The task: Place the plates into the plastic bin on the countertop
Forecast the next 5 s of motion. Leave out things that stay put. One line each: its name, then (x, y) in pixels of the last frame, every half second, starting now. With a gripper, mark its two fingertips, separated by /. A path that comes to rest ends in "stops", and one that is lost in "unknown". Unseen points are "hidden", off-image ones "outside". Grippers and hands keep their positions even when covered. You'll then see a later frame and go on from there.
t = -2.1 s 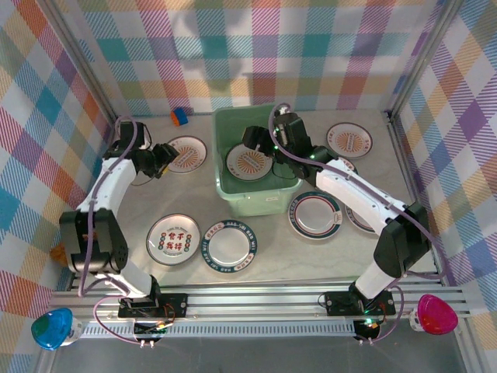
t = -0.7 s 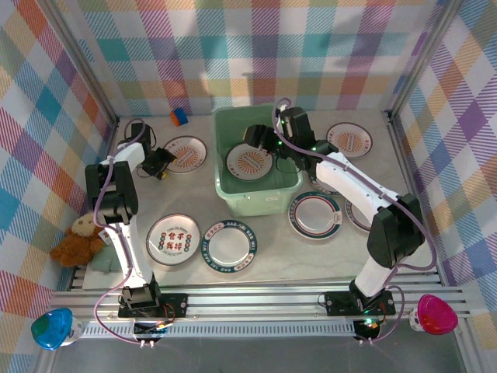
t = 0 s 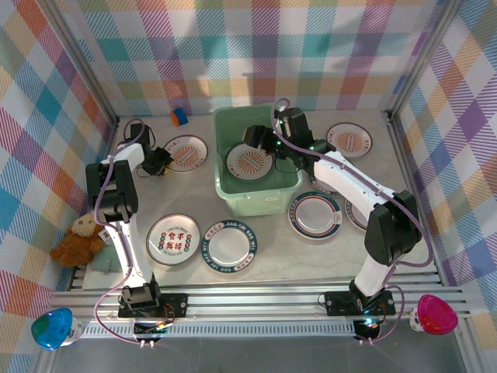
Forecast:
orange sunburst plate: (186, 153) (187, 152) (183, 144) (193, 109) (220, 107) (233, 111) (236, 115) (249, 125) (251, 136) (251, 147) (250, 151)
robot's left gripper: (169, 168)/(172, 164) (172, 162)/(172, 161) (165, 154)/(165, 154) (166, 121)/(166, 121) (202, 121)/(202, 121) (209, 121)/(209, 121) (212, 126)/(212, 126) (200, 128)/(213, 118) (189, 132)/(202, 122) (201, 147)/(213, 138) (211, 153)/(218, 148)
robot's right gripper: (248, 136)/(265, 143) (249, 136)/(266, 144) (255, 137)/(270, 146) (248, 129)/(261, 136) (247, 121)/(257, 128) (252, 123)/(258, 128) (255, 126)/(256, 127) (263, 136)/(264, 137) (272, 142)/(272, 143) (270, 150)/(271, 151) (264, 157)/(265, 158)

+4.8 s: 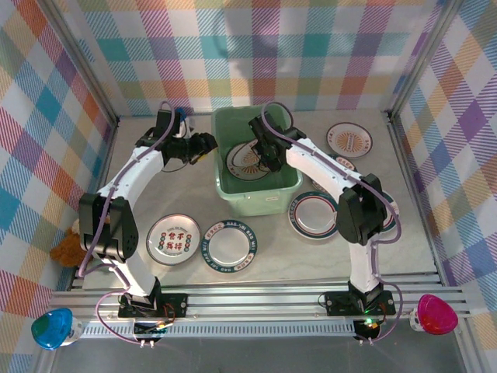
orange sunburst plate: (251, 153) (248, 148) (243, 153) (241, 155) (241, 157) (241, 159) (244, 161) (245, 162) (246, 162) (251, 162) (251, 162)
robot's right gripper: (265, 156)/(265, 157) (260, 151)/(261, 152) (252, 155)/(253, 156) (253, 162)/(253, 163) (251, 160)/(251, 161) (250, 160)/(251, 163) (249, 155)/(256, 171) (250, 152)/(260, 175) (252, 154)/(261, 177) (257, 153)/(266, 177) (255, 145)/(265, 169)

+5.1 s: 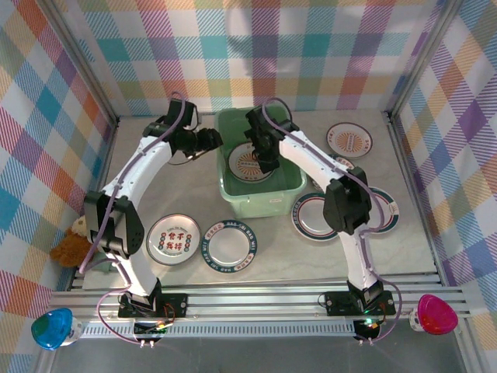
robot's left gripper: (207, 150)/(219, 144) (160, 174)/(175, 163) (148, 232)/(163, 215) (144, 254)/(160, 231) (148, 263)/(162, 237) (153, 263)/(168, 239) (157, 261)/(171, 239) (157, 261)/(169, 244) (160, 255)/(167, 245) (162, 253)/(166, 247) (161, 258)/(168, 247)
robot's right gripper: (254, 139)/(265, 164) (251, 130)/(267, 153) (237, 137)/(254, 154) (235, 148)/(252, 165) (235, 152)/(250, 168) (239, 151)/(253, 168) (240, 152)/(254, 169) (240, 151)/(254, 169) (245, 152)/(259, 169) (254, 154)/(268, 171) (254, 156)/(268, 173)

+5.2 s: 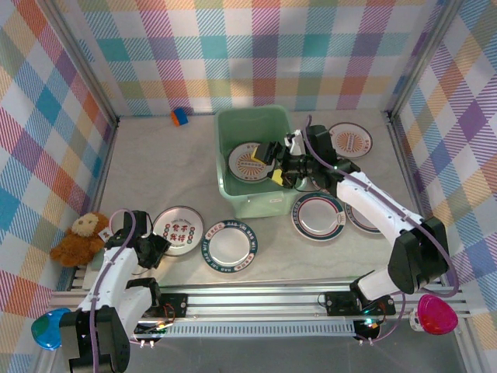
white plate with red characters: (178, 231) (178, 230) (179, 230) (179, 230) (179, 230) (179, 230) (179, 230) (179, 226) (178, 221) (171, 201) (175, 160)
robot's left gripper: (162, 258)/(167, 249) (161, 256)/(164, 250) (158, 252)/(162, 246) (158, 261)/(166, 247) (158, 260)/(166, 247) (159, 253)/(167, 241) (160, 252)/(166, 243) (162, 248)/(164, 244) (160, 238)/(161, 237) (154, 218)/(154, 217) (148, 176)/(148, 176)
robot's right gripper: (254, 157)/(268, 174) (252, 160)/(267, 176) (252, 160)/(266, 177) (253, 159)/(267, 176) (251, 162)/(266, 179) (249, 166)/(265, 184) (248, 168)/(264, 186) (248, 168)/(264, 186) (249, 167)/(264, 185) (251, 163)/(266, 180) (250, 153)/(264, 166)

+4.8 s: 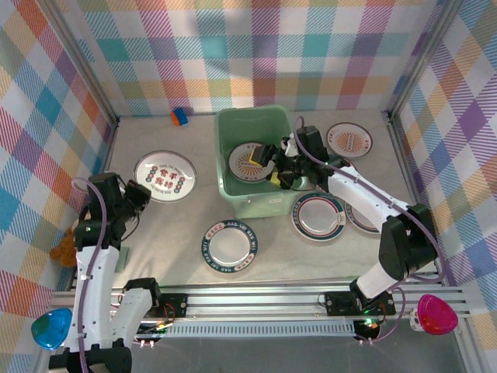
white plate with red characters: (165, 176) (192, 143) (221, 135) (235, 130) (238, 131) (242, 139) (246, 147) (248, 154) (249, 153) (250, 155) (251, 159)
robot's left gripper: (146, 192)/(147, 191) (172, 152)/(172, 152) (198, 145)/(198, 145) (210, 140)/(210, 140) (211, 139)/(217, 134) (199, 124)/(210, 114) (192, 130)/(204, 119) (194, 138)/(206, 128) (195, 139)/(207, 130) stops
robot's right gripper: (251, 161)/(266, 177) (250, 143)/(259, 151) (252, 139)/(258, 146) (255, 141)/(257, 144) (260, 143)/(260, 143) (278, 142)/(278, 143) (267, 154)/(267, 154) (263, 159)/(264, 159) (262, 159)/(262, 160) (261, 159)/(266, 165) (257, 152)/(269, 170)

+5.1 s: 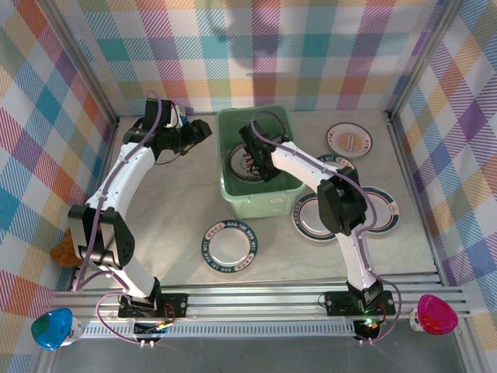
plate with lettered green rim: (229, 246) (229, 246) (229, 246) (229, 246) (229, 246) (229, 246) (231, 246) (230, 242) (221, 235) (199, 194) (193, 161)
robot's left gripper: (197, 143)/(209, 133) (198, 144)/(210, 135) (195, 147)/(207, 138) (186, 186)/(198, 177) (192, 229)/(205, 222) (199, 244)/(211, 241) (206, 242)/(212, 241) (208, 240)/(212, 240) (198, 230)/(199, 230) (170, 197)/(170, 197) (178, 153)/(179, 153)
robot's right gripper: (256, 152)/(268, 171) (254, 153)/(270, 173) (253, 150)/(272, 167) (250, 132)/(273, 148) (246, 144)/(269, 155) (254, 160)/(277, 170) (254, 162)/(277, 172) (254, 162)/(276, 173) (257, 158)/(279, 170) (258, 159)/(278, 169) (252, 133)/(262, 140)

